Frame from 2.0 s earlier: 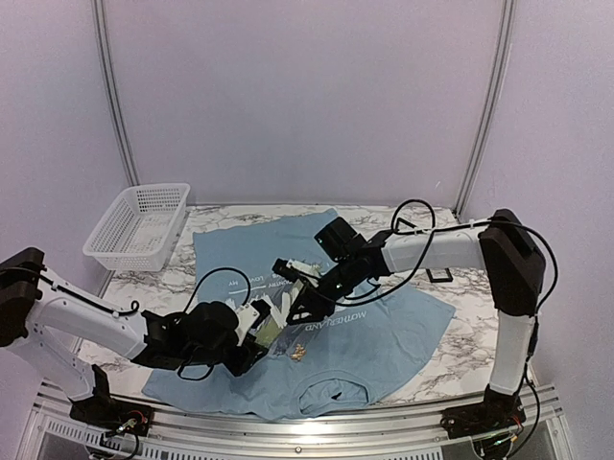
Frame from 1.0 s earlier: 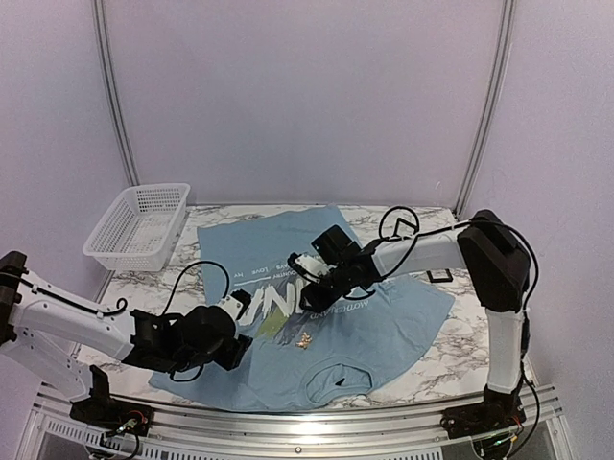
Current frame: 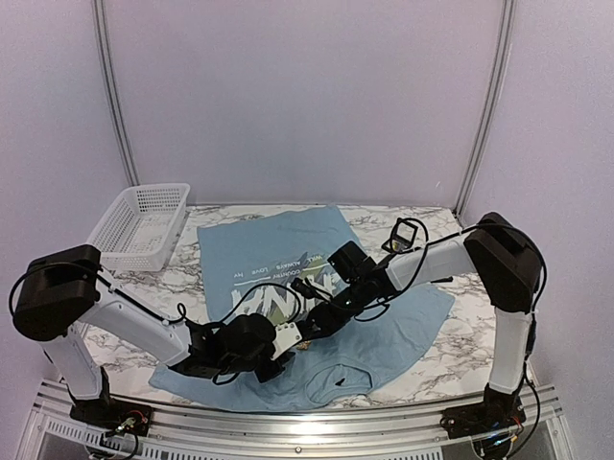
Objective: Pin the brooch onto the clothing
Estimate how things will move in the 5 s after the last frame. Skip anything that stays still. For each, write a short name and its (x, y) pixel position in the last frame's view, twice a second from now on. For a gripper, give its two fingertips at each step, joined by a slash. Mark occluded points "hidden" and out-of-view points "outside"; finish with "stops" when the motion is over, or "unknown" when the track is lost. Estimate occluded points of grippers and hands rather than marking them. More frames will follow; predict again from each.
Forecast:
gold brooch: (303, 343) (303, 343) hidden hidden (297, 363) (296, 364) (296, 364) (294, 364) (292, 363) stops
robot's left gripper: (288, 346)/(293, 355) (291, 345)/(294, 352) (291, 342)/(296, 350) (290, 336)/(295, 345) (295, 333)/(300, 342) (281, 335)/(287, 344) (284, 354)/(288, 361) stops
robot's right gripper: (300, 338)/(306, 335) (300, 342)/(306, 339) (301, 348)/(305, 347) (298, 352)/(302, 350) (297, 354)/(301, 351) (300, 351)/(305, 349) (303, 365)/(308, 364) (295, 364)/(303, 364) (289, 359)/(297, 359) (290, 360)/(293, 360) (288, 361)/(291, 361)

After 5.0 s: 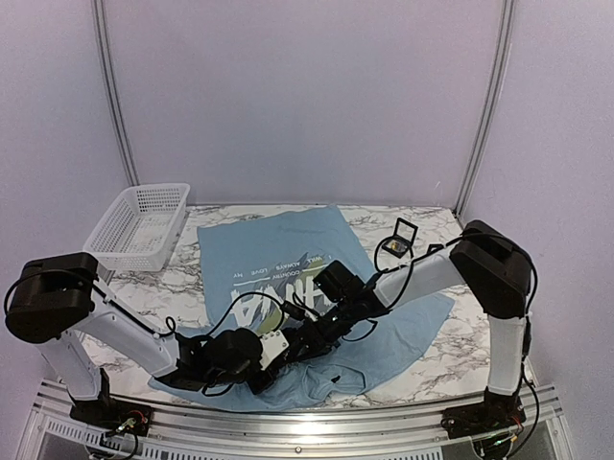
gold brooch: (287, 362) (287, 354) (287, 272) (302, 222) (298, 231) (298, 234) (298, 234) (281, 231) (293, 258) (307, 255) (308, 254)
robot's left gripper: (282, 358)/(285, 363) (269, 346)/(276, 358) (256, 300)/(269, 321) (277, 236)/(289, 267) (293, 244)/(300, 262) (297, 249)/(299, 252) (297, 249)/(297, 249) (283, 245)/(283, 245) (279, 274)/(279, 274) (302, 260)/(302, 260) (298, 254)/(298, 254)
robot's right gripper: (288, 361)/(291, 361) (289, 355)/(290, 354) (288, 283)/(288, 283) (303, 228)/(303, 228) (300, 238)/(300, 238) (299, 242)/(299, 241) (299, 242)/(299, 242) (300, 259)/(296, 217) (318, 245)/(326, 227) (312, 252)/(317, 241) (312, 262)/(315, 256)

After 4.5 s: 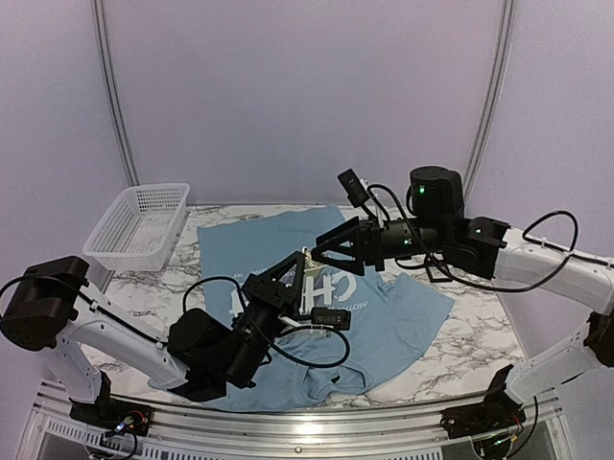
gold brooch: (308, 255) (308, 254) (307, 254) (307, 253) (307, 251) (309, 242) (321, 217) (331, 196) stops
robot's left gripper: (302, 257)/(302, 257) (298, 254)/(298, 254) (299, 256)/(299, 256) (299, 256)/(299, 256) (299, 255)/(299, 256) (294, 249)/(296, 262) (208, 156)/(243, 182) (293, 199)/(310, 220) (307, 189)/(317, 202) (319, 192)/(325, 200) (324, 194)/(324, 194)
robot's right gripper: (312, 254)/(318, 244) (312, 262)/(314, 257) (304, 265)/(305, 263) (305, 265)/(305, 264) (305, 264)/(305, 264) (305, 261)/(305, 261) (321, 224)/(321, 224) (324, 207)/(324, 207) stops

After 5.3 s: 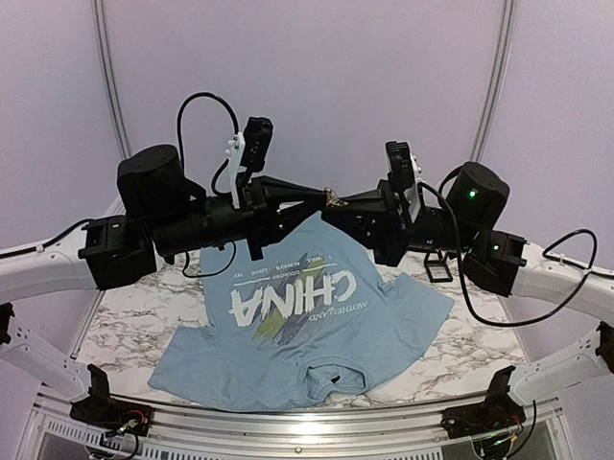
gold brooch: (333, 198) (332, 206) (305, 218) hidden (296, 268) (297, 272) (297, 273) (299, 270) (301, 266) stops
robot's left gripper: (324, 198)/(326, 200) (327, 204)/(327, 204) (296, 208)/(296, 208) (286, 263)/(286, 263) (286, 266)/(286, 266) (294, 277)/(294, 277) (295, 273)/(295, 273) (292, 264)/(295, 272) (271, 251)/(281, 278) (293, 243)/(300, 260) (303, 251)/(307, 262)
robot's right gripper: (323, 212)/(323, 212) (322, 220)/(322, 219) (334, 251)/(338, 212) (345, 249)/(350, 217) (313, 290)/(309, 271) (298, 292)/(295, 278) (294, 287)/(293, 284) (292, 282)/(292, 282) (295, 273)/(295, 273) stops

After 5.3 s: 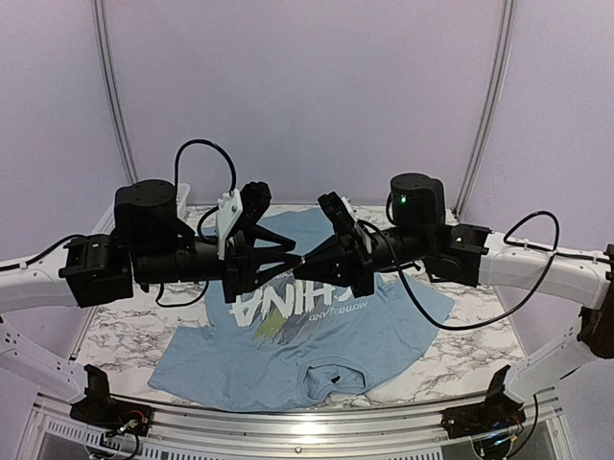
gold brooch: (303, 262) (302, 263) (298, 262) (294, 265) (312, 292) (338, 298) (343, 305) (343, 309) stops
robot's left gripper: (294, 246)/(299, 259) (293, 253)/(296, 263) (297, 266)/(297, 266) (280, 257)/(280, 257) (318, 292)/(318, 293) (344, 291)/(344, 291) (341, 302)/(341, 302) (342, 304)/(342, 304) stops
robot's right gripper: (294, 274)/(294, 273) (294, 274)/(294, 274) (295, 278)/(295, 278) (316, 279)/(313, 250) (363, 292)/(371, 289) (364, 315)/(370, 314) (364, 316)/(369, 315) (365, 324)/(374, 320) (360, 323)/(361, 323) (356, 325)/(356, 325) (366, 318)/(372, 315)

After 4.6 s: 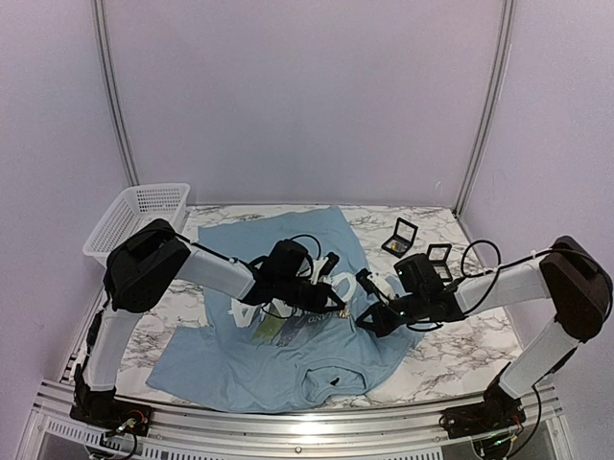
robot's right gripper: (358, 322)/(358, 322) (364, 317)/(372, 314) (359, 327)/(359, 326) (358, 316)/(358, 316) (358, 307)/(358, 307) (363, 306)/(369, 304) (348, 293)/(354, 289) (344, 306)/(345, 304) (344, 308)/(344, 307) (342, 307)/(342, 307) (344, 312)/(344, 312)

